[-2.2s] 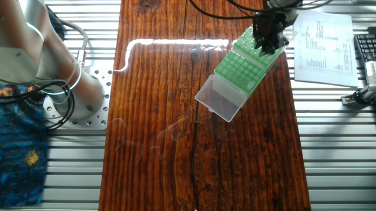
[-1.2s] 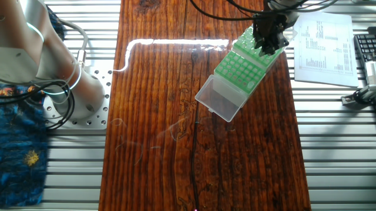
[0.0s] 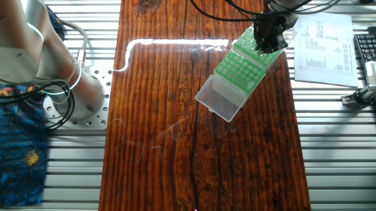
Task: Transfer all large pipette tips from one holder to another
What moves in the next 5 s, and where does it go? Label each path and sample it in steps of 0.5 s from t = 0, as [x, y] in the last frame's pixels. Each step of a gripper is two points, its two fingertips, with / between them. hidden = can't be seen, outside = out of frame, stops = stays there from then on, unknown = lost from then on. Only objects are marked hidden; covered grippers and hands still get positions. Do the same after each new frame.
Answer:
large translucent pipette tip: [252, 62] [252, 62] [252, 62] [252, 61] [253, 61] [253, 59] [253, 57] [254, 53] [255, 51] [259, 49] [269, 46]
gripper: [258, 51]/[259, 53] [258, 51]/[259, 53] [258, 51]/[259, 53] [259, 51]/[260, 53] [259, 49]/[260, 51] [260, 46]/[261, 48] [260, 43]/[261, 45] [261, 38]/[262, 40] [262, 37]/[263, 39] [272, 32]/[274, 35] [279, 29]/[281, 32]

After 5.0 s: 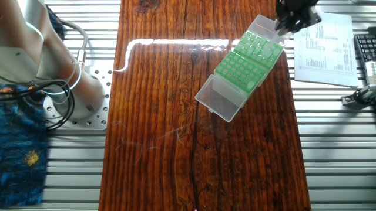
large translucent pipette tip: [269, 46] [273, 43] [272, 44] [267, 48] [262, 54] [258, 61] [254, 63] [250, 64] [249, 65] [248, 66] [246, 70]
gripper: [278, 30]/[280, 32] [283, 25]/[285, 28] [282, 27]/[284, 29] [273, 33]/[275, 35] [268, 38]/[269, 40] [265, 43]/[267, 45] [259, 46]/[261, 49] [257, 48]/[259, 50] [255, 48]/[257, 51] [253, 50]/[255, 52] [254, 52]/[256, 54]

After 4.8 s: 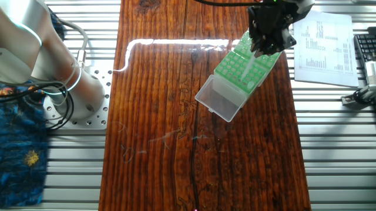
large translucent pipette tip: [247, 67] [243, 75] [239, 83] [237, 88] stops
gripper: [254, 51]/[256, 53] [254, 52]/[256, 54] [253, 51]/[257, 56] [257, 48]/[261, 54] [264, 42]/[269, 47] [265, 41]/[268, 44] [258, 44]/[260, 46] stops

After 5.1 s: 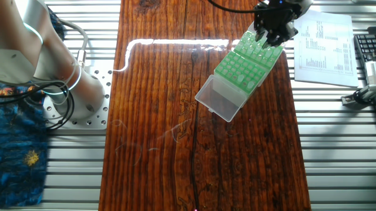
gripper: [258, 42]/[263, 46] [257, 42]/[263, 47] [258, 44]/[263, 48] [258, 44]/[263, 49] [266, 46]/[270, 51] [267, 49]/[271, 54] [272, 50]/[275, 55] [269, 48]/[274, 52] [266, 48]/[270, 53] [266, 50]/[271, 55] [265, 52]/[270, 56]

